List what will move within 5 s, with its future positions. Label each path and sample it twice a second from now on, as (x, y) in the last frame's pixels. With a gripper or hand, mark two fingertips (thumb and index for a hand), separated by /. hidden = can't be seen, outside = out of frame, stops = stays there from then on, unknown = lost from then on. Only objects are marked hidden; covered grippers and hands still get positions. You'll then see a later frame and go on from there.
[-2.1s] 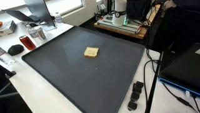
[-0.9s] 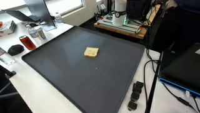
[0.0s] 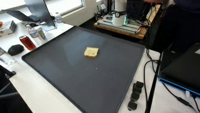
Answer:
human hand: (149, 1)/(144, 1) outside outside outside (153, 21)/(150, 24) outside (174, 3)/(171, 9) outside outside outside outside
gripper: outside outside outside outside outside outside (116, 1)/(120, 2) (110, 8)/(113, 8) (109, 9)/(113, 10) (103, 29)/(105, 31) (94, 39)/(96, 41)

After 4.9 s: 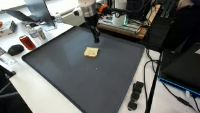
gripper: (95, 38)/(97, 40) (93, 41)/(95, 42) (92, 42)/(93, 44) (89, 45)/(90, 46) (88, 44)/(89, 46) (90, 44)/(91, 46) (94, 44)/(95, 47) (89, 45)/(90, 47) (80, 46)/(82, 48) (75, 46)/(76, 47) (74, 46)/(75, 47)

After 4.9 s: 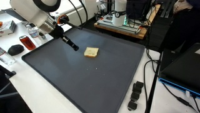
gripper: (75, 46)/(76, 47) (74, 44)/(74, 44) (77, 42)/(77, 42) (82, 38)/(82, 38) (87, 34)/(88, 34) (91, 31)/(92, 31) (96, 31)/(97, 31) (93, 33)/(94, 34) (91, 42)/(92, 44) (88, 48)/(89, 49) (87, 50)/(88, 51)

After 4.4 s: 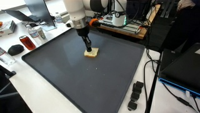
gripper: (88, 47)/(89, 49) (87, 49)/(88, 51) (87, 51)/(88, 52) stops

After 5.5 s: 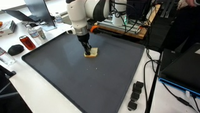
gripper: (87, 52)/(88, 53) (87, 51)/(88, 53) (87, 50)/(88, 52) (86, 48)/(87, 50) (85, 46)/(86, 47) (85, 45)/(86, 47) (84, 45)/(86, 46) (84, 42)/(86, 44) (88, 41)/(90, 43) (92, 42)/(94, 45) (89, 46)/(91, 48)

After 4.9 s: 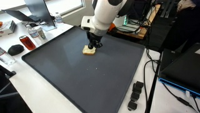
gripper: (90, 44)/(92, 47) (85, 49)/(87, 51) (81, 51)/(83, 53) (77, 51)/(79, 52) (75, 48)/(76, 49) (76, 43)/(77, 43) (80, 38)/(81, 38) (85, 35)/(86, 35) (90, 33)/(91, 33) (92, 30)/(94, 31) (91, 29)/(93, 30)

